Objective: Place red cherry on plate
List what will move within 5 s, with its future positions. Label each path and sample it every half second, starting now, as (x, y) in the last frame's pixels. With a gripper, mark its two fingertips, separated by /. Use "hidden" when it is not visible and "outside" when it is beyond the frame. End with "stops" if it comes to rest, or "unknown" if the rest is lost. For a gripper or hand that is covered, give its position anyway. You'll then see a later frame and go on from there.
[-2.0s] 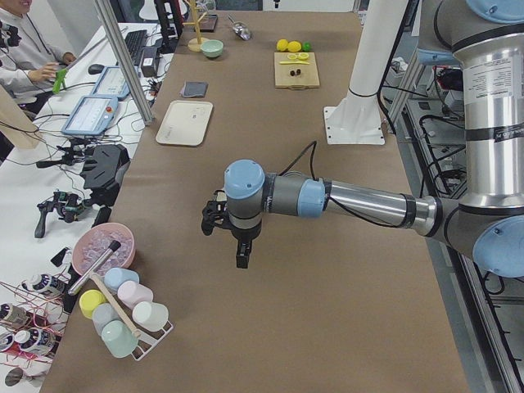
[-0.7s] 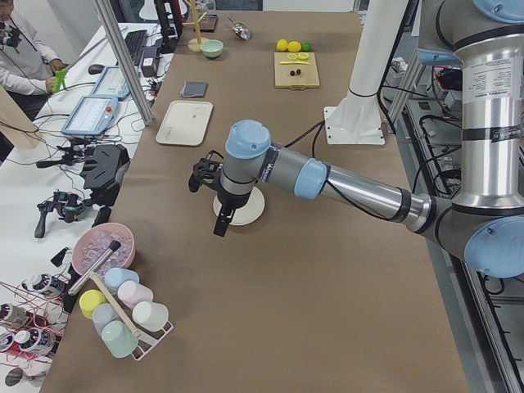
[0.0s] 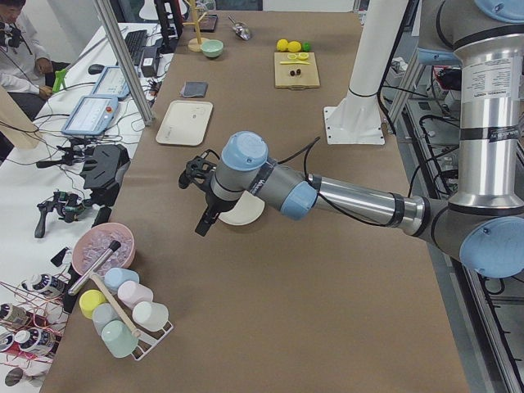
round cream plate: (239, 205) (239, 205) (239, 205) (239, 204) (240, 197) (242, 175) (244, 153) (250, 135) (257, 118) (263, 120) (264, 120)
robot's left gripper: (201, 232)/(218, 207) (223, 217)/(236, 195) (227, 224)/(235, 202) (225, 229)/(233, 210) (231, 225)/(236, 214) (234, 214)/(235, 212) (235, 180)/(236, 179) (245, 146)/(245, 146) (258, 134)/(258, 133) (260, 135)/(261, 130) (248, 134)/(250, 119)
robot's right gripper: outside (269, 2)/outside (262, 21)/(262, 15) (261, 28)/(261, 23) (261, 29)/(261, 23) (262, 29)/(261, 23) (262, 29)/(261, 23) (262, 29)/(261, 23) (262, 28)/(261, 23) (262, 29)/(262, 23) (265, 37)/(266, 32)

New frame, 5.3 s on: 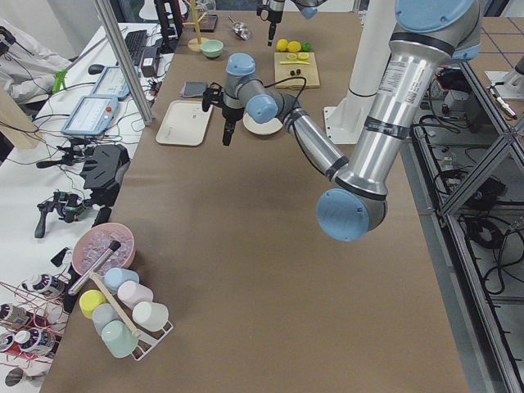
pair of dark red cherries: (296, 73) (296, 73) (296, 73) (295, 73) (295, 72) (293, 74) (287, 79) (280, 88) (272, 105) (268, 113) (267, 118)
robot's left gripper: (225, 146)/(230, 128) (185, 208)/(201, 186) (187, 241)/(204, 216) (190, 245)/(206, 219) (194, 249)/(209, 223) (195, 251)/(210, 225) (197, 254)/(212, 228) (200, 258)/(215, 231) (204, 262)/(218, 236) (206, 264)/(219, 237) (211, 270)/(224, 243)
robot's right gripper: (269, 47)/(271, 41) (278, 60)/(279, 53) (289, 71)/(289, 62) (294, 78)/(293, 70) (294, 77)/(293, 73) (292, 75)/(291, 72) (285, 78)/(284, 75) (278, 90)/(279, 87) (269, 109)/(270, 106) (262, 115)/(265, 108) (248, 105)/(254, 94)

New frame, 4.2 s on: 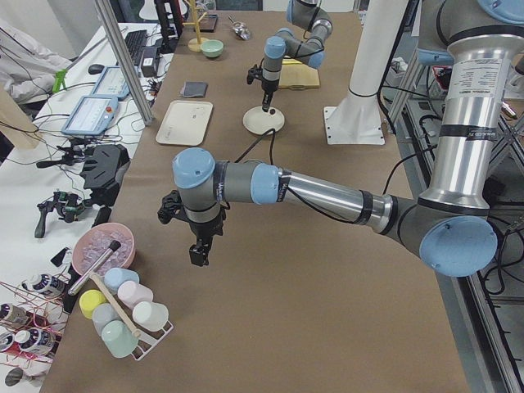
pair of dark red cherries: (269, 111) (267, 115) (266, 119) stops
robot's left gripper: (205, 263)/(218, 236) (208, 266)/(221, 238) (216, 274)/(227, 246) (220, 278)/(225, 249) (222, 284)/(227, 255) (224, 285)/(229, 256) stops
robot's right gripper: (266, 113)/(268, 109) (259, 113)/(263, 104) (243, 96)/(249, 86) (241, 56)/(242, 46) (249, 20)/(248, 12) (264, 7)/outside (268, 7)/outside (269, 6)/outside (273, 9)/(274, 3) stops

